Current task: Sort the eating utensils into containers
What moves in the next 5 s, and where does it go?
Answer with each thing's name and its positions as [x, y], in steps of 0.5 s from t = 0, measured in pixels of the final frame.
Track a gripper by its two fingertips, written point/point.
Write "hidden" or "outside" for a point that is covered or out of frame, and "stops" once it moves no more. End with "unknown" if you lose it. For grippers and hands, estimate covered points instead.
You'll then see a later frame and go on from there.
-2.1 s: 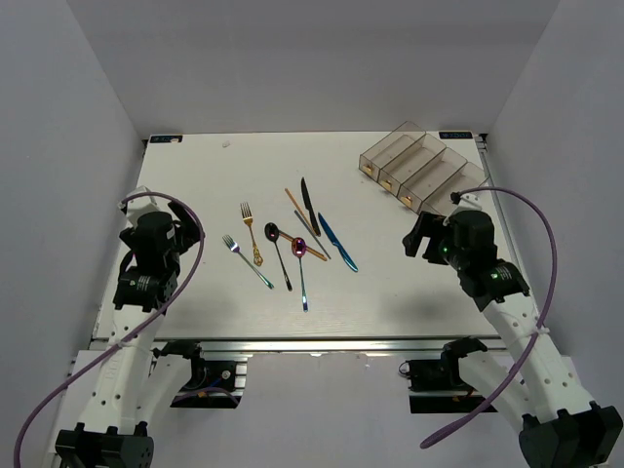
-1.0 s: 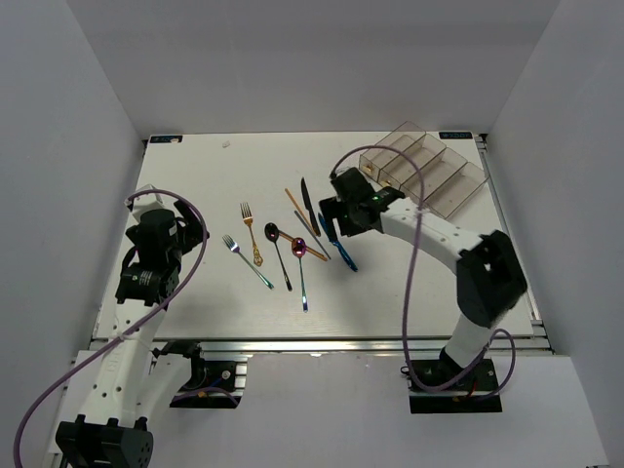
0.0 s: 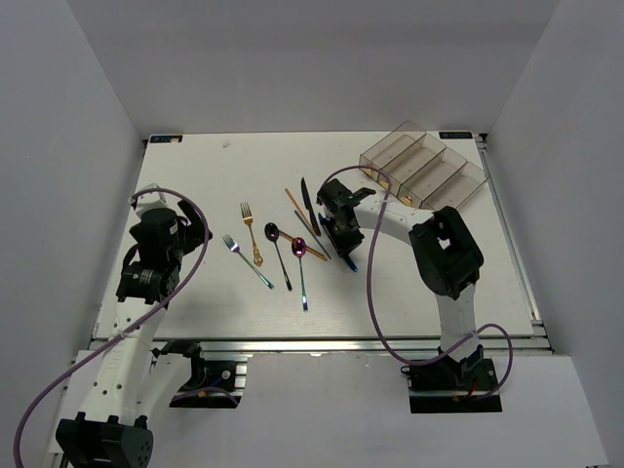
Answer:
blue knife: [337, 242] [337, 243] [343, 241] [357, 235] [390, 220] [423, 205] [449, 194] stops
robot's right gripper: [340, 256]/[346, 253] [342, 256]/[345, 254] [350, 258]/[353, 256] [356, 247]/[360, 245] [422, 196]/[426, 197] [456, 181]/[459, 184] [449, 201]/[451, 204] [439, 177]/[454, 190] [326, 175]/[346, 173] [313, 204]/[325, 200] [307, 213]/[319, 209]

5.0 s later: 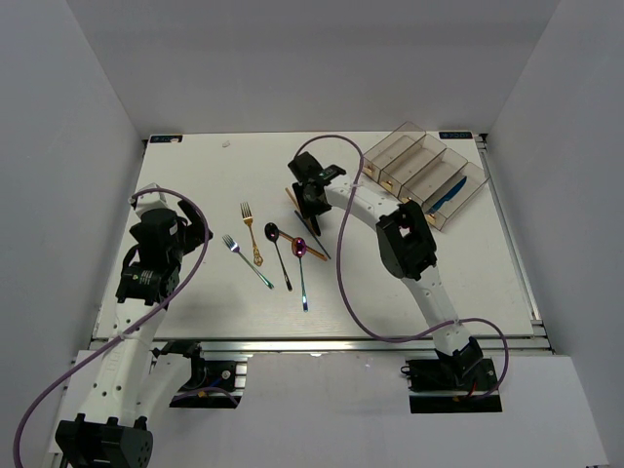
black knife: [310, 207] [316, 207] [341, 221] [354, 233] [355, 234] [358, 240] [399, 204] [454, 189] [457, 196] stops
robot's right gripper: [309, 217]/[318, 214] [316, 217]/[322, 215] [344, 226]/[347, 225] [359, 248]/[365, 245] [360, 249]/[363, 248] [362, 252]/[366, 251] [380, 219]/[384, 219] [456, 188]/[459, 190] [454, 193]/[456, 196] [450, 172]/[464, 184] [332, 193]/[341, 191]

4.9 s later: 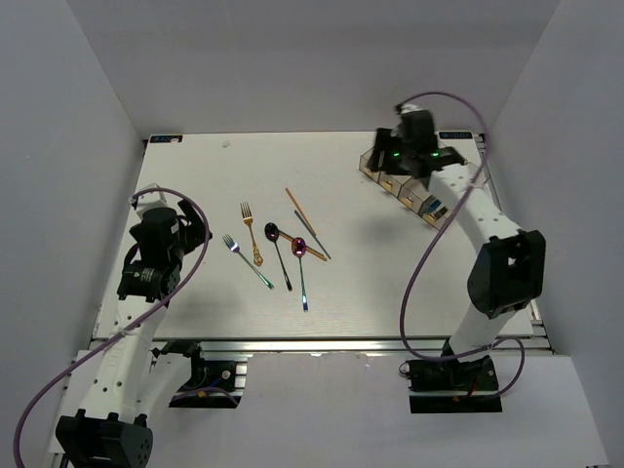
iridescent purple spoon: [301, 270] [301, 270] [301, 270] [302, 271] [303, 274] [301, 282] [379, 186] [432, 164] [437, 177] [437, 187] [437, 188]
robot's right gripper: [369, 165]/[388, 167] [310, 209]/[316, 206] [303, 241]/[316, 236] [300, 263]/[310, 260] [304, 264]/[304, 263] [298, 271]/[298, 271] [394, 168]/[394, 168] [446, 151]/[446, 151] [442, 166]/[446, 169] [401, 143]/[415, 149] [268, 231]/[279, 226]

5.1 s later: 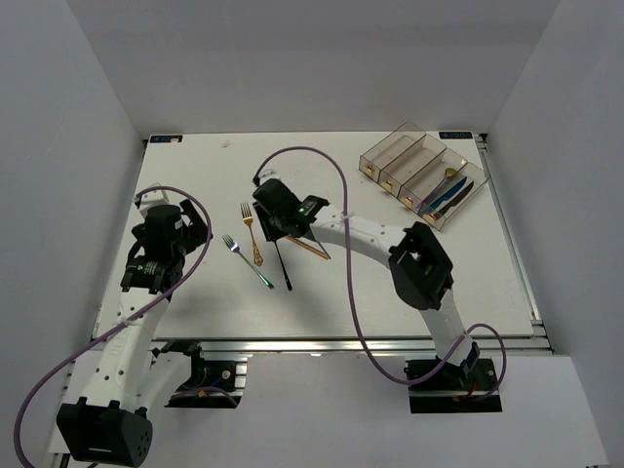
black spoon: [278, 253] [278, 253] [284, 248] [347, 205] [410, 161] [429, 172] [430, 182] stops
robot's right gripper: [268, 231]/[279, 226] [275, 248]/[283, 245] [275, 251]/[279, 249] [279, 253]/[279, 253] [417, 143]/[417, 143] [442, 160]/[442, 160] [432, 159]/[446, 171] [341, 165]/[358, 164] [297, 201]/[305, 197] [294, 199]/[301, 196] [294, 199]/[297, 198]

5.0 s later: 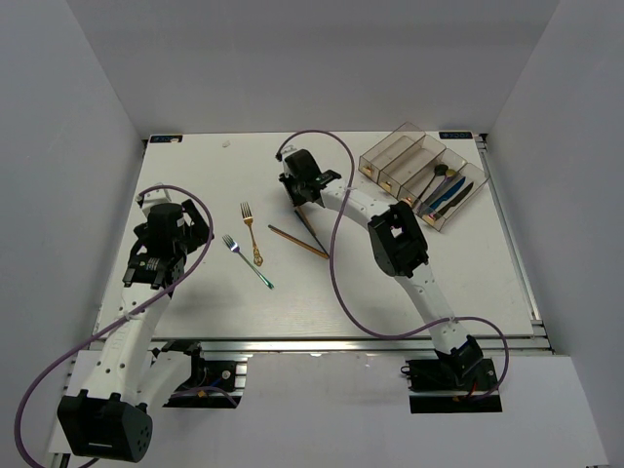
orange chopstick: [300, 212] [322, 212] [409, 140] [425, 165] [419, 169] [408, 170] stops
blue chopstick: [312, 234] [312, 234] [312, 234] [312, 234] [312, 234] [312, 234] [312, 234] [312, 234] [312, 234] [314, 232] [389, 162]
robot's right gripper: [293, 200]/[297, 198] [315, 200]/[315, 200] [416, 123]/[416, 123] [447, 149]/[447, 149] [429, 158]/[429, 158] [422, 152]/[426, 156] [375, 137]/[390, 144] [287, 214]/[303, 206] [297, 219]/[304, 215] [303, 218]/[303, 218] [400, 133]/[400, 133]

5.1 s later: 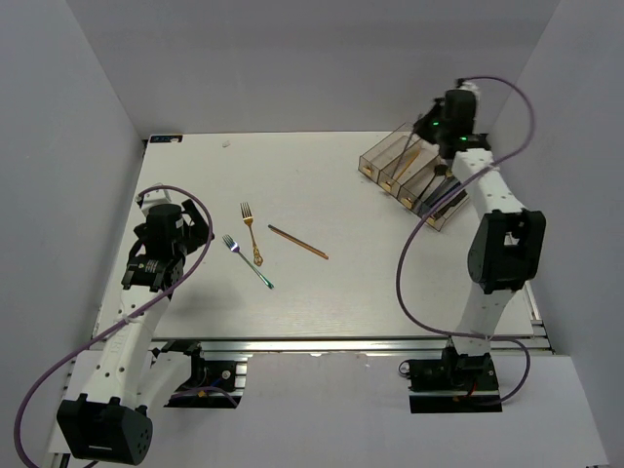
blue chopstick: [406, 147] [409, 163] [405, 167] stops
blue chopstick: [294, 239] [294, 239] [294, 239] [294, 239] [294, 239] [294, 239] [295, 239] [296, 240] [312, 233] [326, 234] [338, 239]
orange chopstick: [299, 243] [299, 243] [299, 243] [299, 243] [299, 243] [299, 243] [298, 244] [294, 250] [289, 253] stops
robot's left gripper: [173, 242]/[203, 226] [173, 242]/[204, 227] [174, 242]/[204, 226] [250, 222]/[277, 207] [271, 222]/[283, 213] [264, 226]/[273, 218] [267, 227]/[274, 221] [272, 222]/[274, 220] [290, 209]/[291, 208] [326, 208]/[327, 208] [342, 203]/[343, 203]
robot's right gripper: [413, 127]/[413, 127] [429, 147]/[429, 147] [422, 136]/[433, 150] [371, 152]/[398, 160] [377, 219]/[403, 225] [371, 225]/[396, 230] [371, 224]/[396, 229] [371, 224]/[396, 228] [369, 225]/[393, 229] [350, 225]/[367, 226] [335, 229]/[347, 232]

